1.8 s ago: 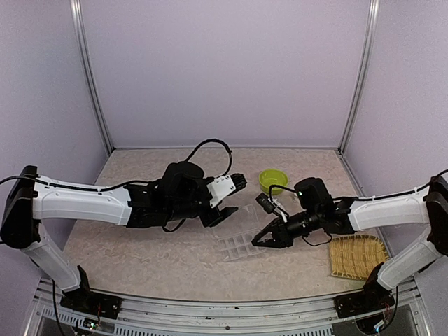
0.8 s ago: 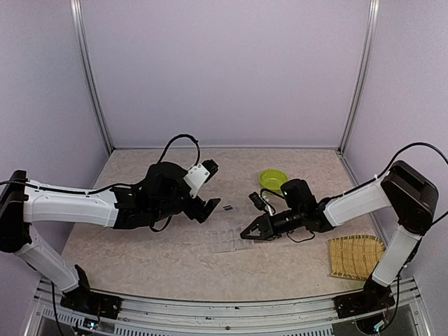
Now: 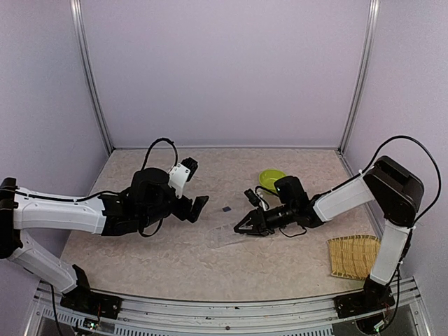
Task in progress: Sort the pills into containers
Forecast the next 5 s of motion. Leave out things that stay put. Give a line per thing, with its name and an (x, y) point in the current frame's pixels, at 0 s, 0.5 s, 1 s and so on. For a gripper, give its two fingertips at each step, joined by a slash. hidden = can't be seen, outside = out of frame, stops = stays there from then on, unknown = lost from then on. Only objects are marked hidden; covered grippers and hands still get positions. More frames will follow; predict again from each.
clear plastic pill organizer: (227, 228) (228, 229) (229, 230) (230, 232) (226, 233) (213, 235) (205, 236) stops
robot's left gripper: (181, 181)/(207, 198) (181, 180)/(207, 197) (180, 180)/(207, 196) (179, 180)/(205, 196) (176, 185)/(203, 200) (159, 188)/(187, 198) (154, 188)/(183, 196) (172, 180)/(200, 192) (189, 184)/(218, 199) (176, 177)/(206, 189) (168, 179)/(198, 188)
robot's right gripper: (236, 229)/(240, 231) (236, 230)/(242, 232) (239, 233)/(247, 235) (245, 236)/(255, 237) (249, 236)/(260, 236) (232, 229)/(243, 229) (212, 221)/(227, 217) (253, 189)/(276, 178) (296, 190)/(317, 187) (304, 201)/(324, 201) (309, 199)/(329, 200)

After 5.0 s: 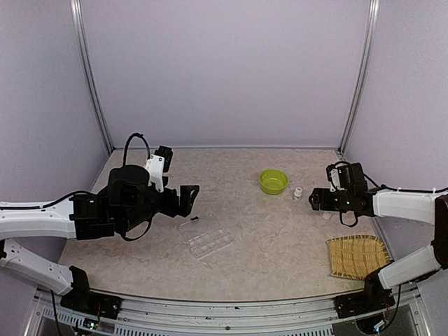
white pill bottle with orange label: (328, 211) (328, 211) (327, 211) (317, 212) (275, 226) hidden (261, 228) stops
robot's left gripper: (168, 180)/(198, 188) (179, 185)/(209, 197) (181, 180)/(210, 191) (180, 181)/(209, 192) (184, 180)/(212, 192) (188, 181)/(215, 193) (191, 184)/(217, 196) (198, 189)/(223, 203) (223, 189)/(247, 206) (219, 180)/(246, 194) (230, 183)/(256, 199)
robot's right gripper: (310, 199)/(330, 200) (321, 203)/(338, 206) (326, 206)/(333, 208) (316, 207)/(323, 207) (270, 221)/(277, 218) (256, 229)/(267, 222) (254, 227)/(275, 214) (265, 211)/(289, 199) (282, 209)/(306, 203) (292, 207)/(317, 203) (296, 211)/(321, 208)

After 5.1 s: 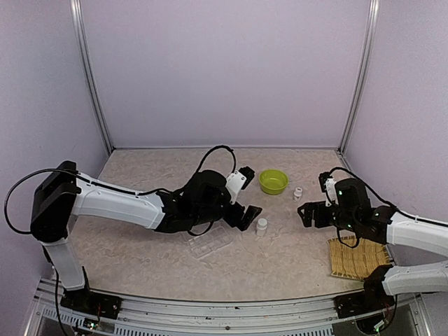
white pill bottle with orange label: (261, 228) (261, 228) (261, 228) (261, 228) (261, 228) (261, 228) (261, 228) (261, 228) (262, 230) (267, 224) (272, 222)
white bottle cap: (262, 223) hidden hidden hidden (262, 223) (262, 223) (262, 223) (262, 223) (262, 224) (266, 218) (269, 215)
robot's left gripper: (237, 191)/(260, 211) (252, 197)/(271, 218) (250, 201)/(268, 222) (251, 206)/(268, 226) (253, 210)/(267, 228) (256, 213)/(268, 228) (259, 217)/(268, 229) (262, 220)/(266, 227) (262, 222)/(266, 229) (267, 213)/(269, 220) (271, 212)/(271, 221)
robot's right gripper: (299, 209)/(323, 207) (299, 208)/(324, 206) (299, 210)/(323, 208) (298, 212)/(322, 210) (297, 214)/(322, 211) (297, 214)/(321, 212) (297, 215)/(321, 212) (297, 215)/(321, 213) (289, 218)/(312, 213) (283, 220)/(295, 209) (289, 225)/(290, 207)

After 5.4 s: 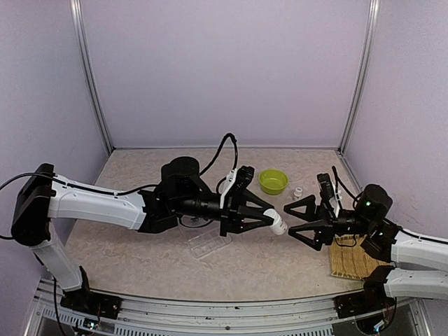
white pill bottle with orange label: (276, 222) (280, 221) (281, 220) (281, 218) (282, 218) (282, 215) (283, 213) (283, 210) (282, 206) (275, 213) (268, 219)
white bottle cap: (271, 216) (273, 214) (274, 213) (273, 212) (273, 212) (274, 210) (275, 208) (276, 205) (275, 200) (267, 208) (261, 214)
robot's left gripper: (273, 211)/(272, 221) (277, 210)/(276, 221) (277, 208)/(276, 220) (276, 207)/(275, 218) (276, 207)/(275, 219) (277, 207)/(275, 219) (277, 205)/(276, 217) (277, 200)/(278, 209) (275, 196)/(283, 213) (275, 194)/(280, 224) (280, 205)/(278, 238)
robot's right gripper: (290, 232)/(285, 210) (286, 235)/(276, 213) (286, 232)/(275, 212) (287, 234)/(274, 215) (286, 230)/(276, 215) (283, 227)/(275, 214) (281, 227)/(274, 216) (280, 219)/(278, 210) (279, 212)/(279, 203) (271, 223)/(269, 214) (265, 227)/(263, 218)

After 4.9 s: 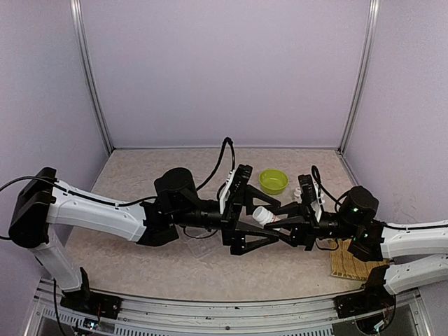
white pill bottle with orange label: (268, 220) (270, 214) (273, 209) (278, 205) (269, 214) (267, 216) (271, 210) (270, 215) (275, 212) (274, 213) (272, 214)
white bottle cap: (260, 214) (263, 209) (266, 204) (271, 200) (262, 209) (260, 211) (264, 205) (263, 210) stops
robot's left gripper: (280, 205)/(278, 238) (279, 201)/(281, 235) (277, 200)/(281, 234) (275, 200)/(281, 234) (273, 201)/(279, 235) (275, 202)/(279, 237) (274, 200)/(279, 234) (272, 200)/(279, 232) (263, 198)/(268, 229) (261, 197)/(265, 224) (264, 196)/(267, 218)
robot's right gripper: (265, 227)/(263, 218) (266, 220)/(266, 212) (269, 216)/(270, 208) (274, 212)/(275, 204) (264, 224)/(264, 215) (265, 221)/(265, 212) (268, 217)/(269, 209) (267, 223)/(267, 214) (272, 221)/(272, 211) (271, 221)/(271, 212) (269, 224)/(269, 215)

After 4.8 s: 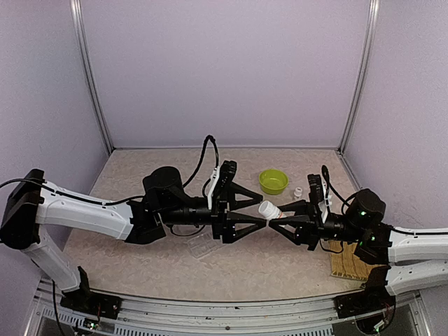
white pill bottle with orange label: (273, 213) (271, 215) (271, 216) (271, 216) (274, 213) (278, 209) (284, 206) (284, 207) (284, 208) (283, 210) (282, 212)
white bottle cap: (266, 209) (264, 210) (264, 210) (265, 211) (268, 207) (272, 204) (277, 201) (270, 187) (265, 179) hidden hidden
robot's left gripper: (262, 198)/(265, 223) (265, 196)/(268, 218) (266, 202)/(268, 221) (265, 202)/(267, 213) (266, 202)/(268, 210) (270, 198)/(272, 204) (273, 193)/(278, 195) (268, 186)/(275, 186) (255, 178)/(262, 178) (214, 191)/(222, 191) (176, 201)/(184, 201)
robot's right gripper: (270, 222)/(270, 213) (268, 224)/(269, 215) (268, 224)/(268, 215) (268, 224)/(269, 215) (269, 223)/(270, 214) (272, 218)/(273, 209) (276, 212)/(279, 203) (277, 212)/(282, 203) (279, 214)/(283, 204) (281, 214)/(285, 205) (277, 218)/(280, 208)

